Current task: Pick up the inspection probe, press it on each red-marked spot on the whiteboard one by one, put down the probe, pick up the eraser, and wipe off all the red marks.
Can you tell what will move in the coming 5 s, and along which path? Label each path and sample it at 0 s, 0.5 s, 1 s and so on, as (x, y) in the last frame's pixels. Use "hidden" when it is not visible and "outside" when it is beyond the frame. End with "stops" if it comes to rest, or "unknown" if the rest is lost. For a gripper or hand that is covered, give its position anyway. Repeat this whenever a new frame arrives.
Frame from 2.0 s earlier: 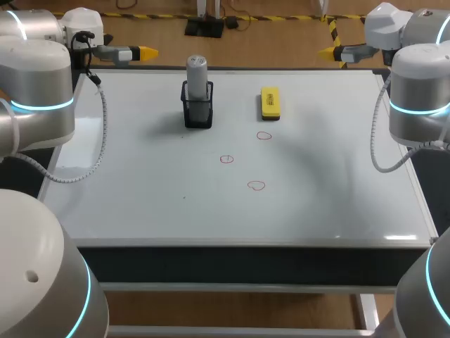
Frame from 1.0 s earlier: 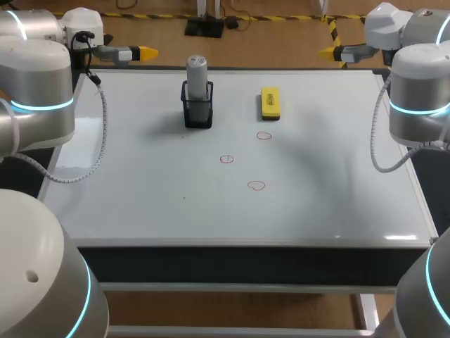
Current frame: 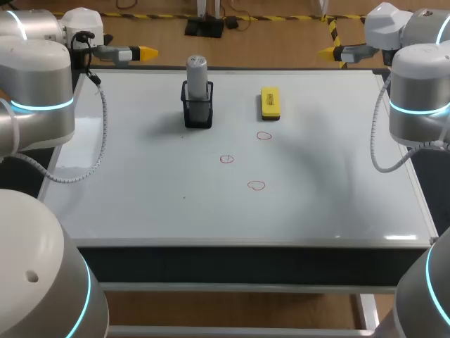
gray inspection probe: (198, 89) (198, 89) (198, 89) (198, 89) (198, 89) (198, 89) (198, 85) (198, 79) (193, 59) (169, 63) (154, 87)
robot's left gripper: (132, 44) (152, 51) (174, 60) (193, 65) (207, 70) (210, 72) (210, 71) (208, 63) (204, 41) (179, 43) (163, 67)

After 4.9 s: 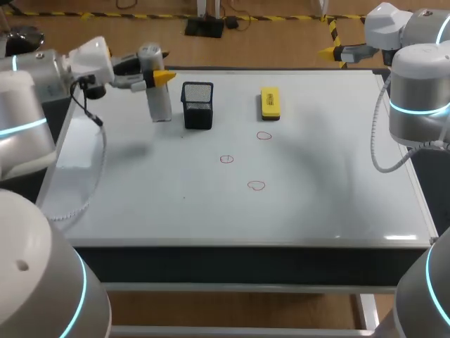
gray inspection probe: (155, 83) (150, 101) stops
robot's left gripper: (165, 63) (159, 79) stops
robot's right gripper: (341, 37) (341, 37) (339, 38) (306, 58) (281, 61) (280, 60) (268, 77) (270, 83) (272, 94) (272, 98) (274, 102)

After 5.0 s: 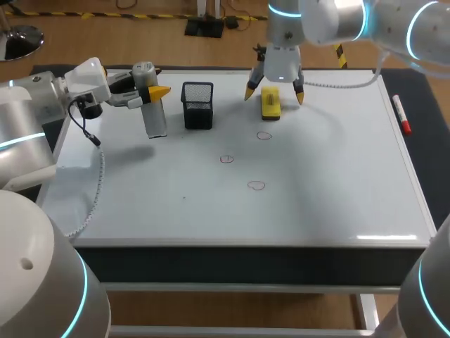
gray inspection probe: (150, 100) (150, 100) (150, 100) (150, 100) (150, 100) (155, 98) (192, 105) (213, 114) (224, 117) (224, 120) (225, 123)
yellow whiteboard eraser: (271, 104) (274, 104) (281, 99) (307, 97) (326, 96) stops
robot's left gripper: (159, 79) (159, 79) (159, 79) (159, 79) (159, 79) (163, 77) (201, 84) (226, 91) (235, 97) (236, 101) (237, 104)
robot's right gripper: (274, 102) (274, 99) (283, 95) (311, 91) (330, 92) stops

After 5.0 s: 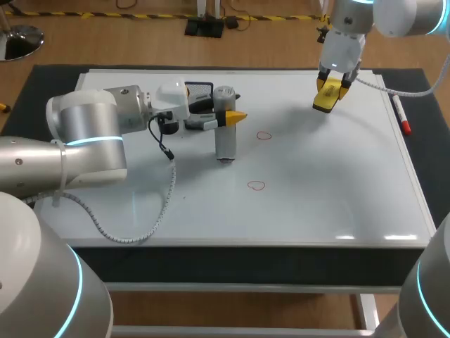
gray inspection probe: (225, 123) (225, 126) (221, 124) (201, 117) (181, 109) (161, 102) (148, 102) stops
yellow whiteboard eraser: (328, 96) (328, 96) (328, 96) (328, 96) (328, 96) (328, 96) (328, 96) (322, 99) (301, 111) (269, 128) (245, 141)
robot's left gripper: (237, 104) (237, 107) (237, 107) (228, 96) (193, 86) (169, 81) (156, 82) stops
robot's right gripper: (332, 92) (332, 92) (332, 92) (332, 92) (332, 92) (332, 92) (332, 92) (332, 93) (299, 107) (267, 123) (243, 137)

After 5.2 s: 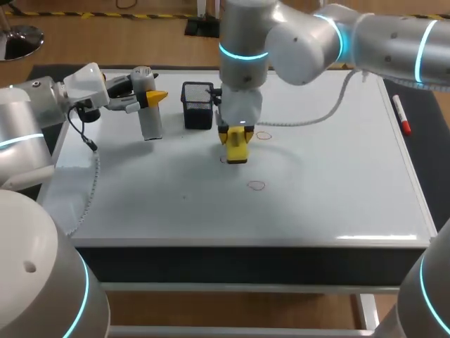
gray inspection probe: (147, 104) (147, 104) (147, 104) (147, 104) (147, 104) (147, 104) (147, 104) (147, 104) (147, 104) (155, 105) (177, 107)
yellow whiteboard eraser: (237, 144) (225, 153) (224, 154) (231, 151) (241, 145) (262, 122) (290, 111) (319, 103) (321, 102) stops
robot's left gripper: (156, 83) (156, 83) (156, 83) (156, 83) (156, 83) (156, 83) (156, 83) (156, 83) (156, 83) (156, 83) (188, 86)
robot's right gripper: (235, 140) (221, 150) (223, 152) (234, 148) (242, 142) (260, 118) (300, 102) (322, 100) (326, 98) stops

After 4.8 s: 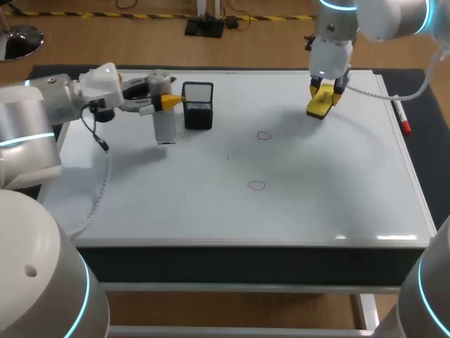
gray inspection probe: (162, 107) (199, 108) (222, 107) (237, 106) (250, 104) (258, 105) (264, 107) (264, 108) (264, 108) (262, 106) (255, 99)
robot's left gripper: (172, 87) (210, 89) (236, 88) (249, 89) (262, 87) (275, 88) (278, 90) (276, 91) (276, 91) (276, 90) (261, 80)

